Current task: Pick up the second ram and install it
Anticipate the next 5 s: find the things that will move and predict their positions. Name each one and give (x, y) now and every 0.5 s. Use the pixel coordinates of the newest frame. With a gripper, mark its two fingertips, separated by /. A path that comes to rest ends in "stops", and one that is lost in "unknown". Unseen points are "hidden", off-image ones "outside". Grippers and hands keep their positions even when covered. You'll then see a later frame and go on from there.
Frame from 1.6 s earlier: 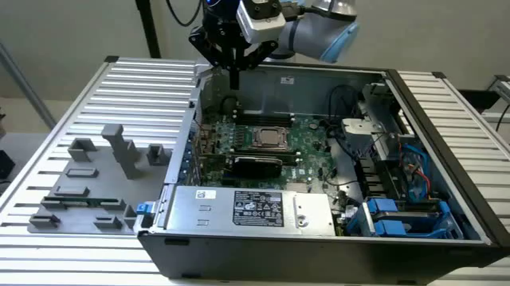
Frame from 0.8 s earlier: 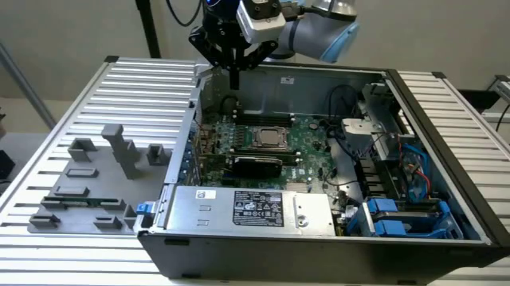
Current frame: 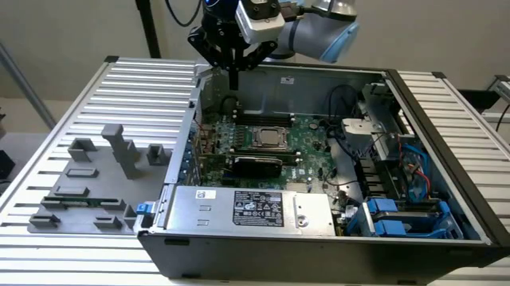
gripper: (236, 87)/(235, 87) (227, 89)/(227, 89) (213, 92)/(213, 92) (198, 95)/(198, 95) (183, 98)/(183, 98) (168, 100)/(167, 100) (153, 102)/(152, 102) (137, 104)/(137, 104) (123, 107)/(122, 107) (108, 109)/(108, 109) (94, 112)/(93, 112)

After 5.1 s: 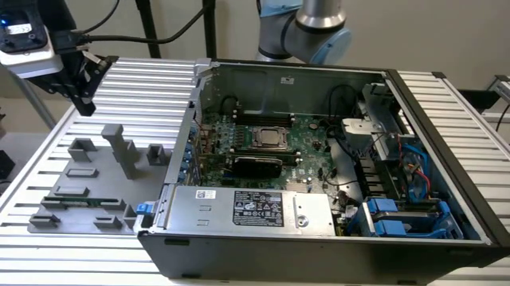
gripper: (91, 113)/(90, 113) (77, 115)/(76, 115) (64, 118)/(63, 118) (60, 122)/(59, 122) stops

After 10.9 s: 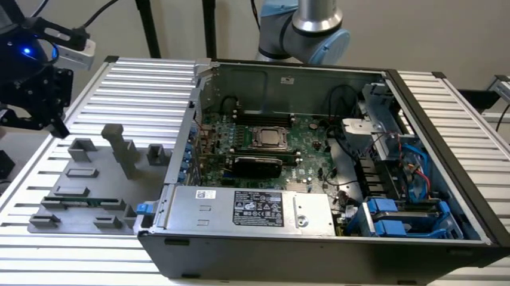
gripper: (63, 135)/(62, 135) (63, 136)/(63, 136) (63, 137)/(63, 137) (62, 139)/(62, 139) (60, 144)/(59, 144) (57, 151)/(57, 151) (58, 155)/(58, 156) (60, 159)/(60, 159) (63, 161)/(61, 164) (67, 161)/(60, 172) (71, 162)/(62, 178)

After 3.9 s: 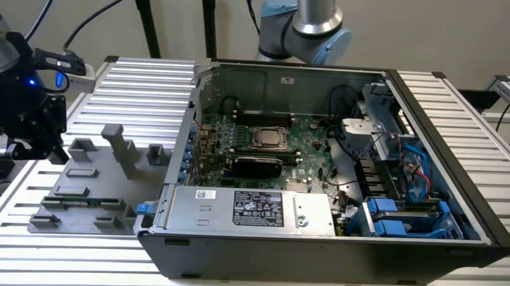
gripper: (62, 161)/(62, 162) (66, 162)/(61, 170) (71, 162)/(61, 178) (73, 166)/(64, 182) (74, 170)/(66, 186) (77, 174)/(68, 190) (80, 177)/(71, 193) (82, 180)/(74, 196) (84, 183)/(76, 199) (86, 186)/(78, 202) (88, 189)/(80, 204)

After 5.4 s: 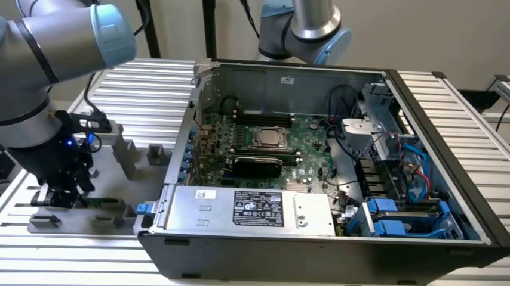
gripper: (89, 191)/(82, 206) (91, 193)/(84, 209) (92, 195)/(86, 210) (92, 196)/(86, 209) (92, 197)/(87, 208) (91, 197)/(86, 208) (91, 196)/(86, 207) (90, 199)/(87, 205) stops

